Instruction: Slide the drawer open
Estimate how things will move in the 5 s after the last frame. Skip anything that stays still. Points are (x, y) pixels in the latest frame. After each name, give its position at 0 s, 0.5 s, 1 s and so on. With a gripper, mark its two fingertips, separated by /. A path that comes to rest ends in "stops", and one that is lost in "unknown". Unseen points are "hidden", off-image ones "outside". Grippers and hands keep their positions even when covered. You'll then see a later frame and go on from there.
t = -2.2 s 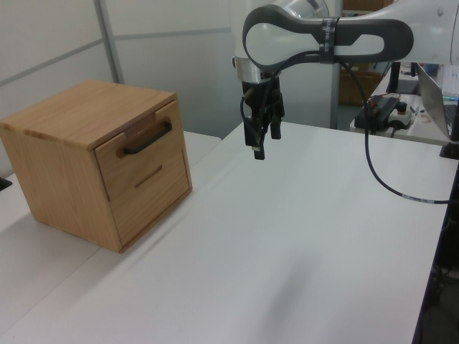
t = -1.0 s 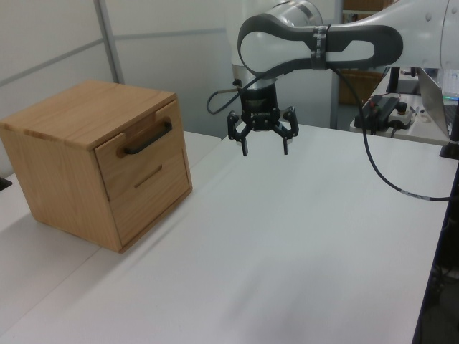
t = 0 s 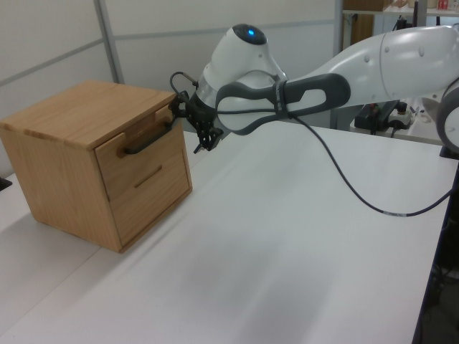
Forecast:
wooden drawer with black handle: (113, 143) (113, 143) (113, 143) (113, 143) (123, 145) (138, 150) (152, 154) (165, 158) (181, 163) (189, 165) (189, 165)
gripper: (196, 151)/(174, 126) (176, 148)/(159, 121) (157, 147)/(150, 136) (153, 144)/(149, 139) (161, 146)/(158, 141) (183, 151)/(179, 146) (201, 157)/(197, 152) (222, 167)/(217, 164) (245, 164)/(240, 161) (256, 160)/(250, 158) (269, 161)/(246, 152)

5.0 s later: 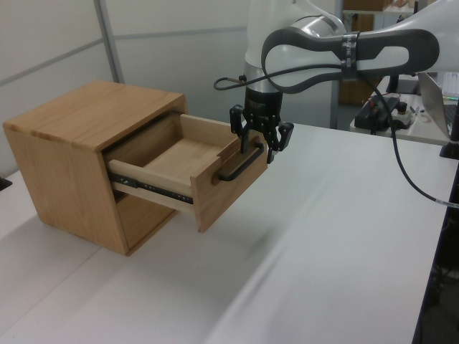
gripper: (269, 161)/(246, 152) (280, 155)/(242, 149) (284, 150)/(248, 158) (282, 145)/(257, 162) (291, 152)/(271, 172) (290, 152)/(270, 172) (283, 156)/(263, 173) (277, 154)/(256, 172) stops

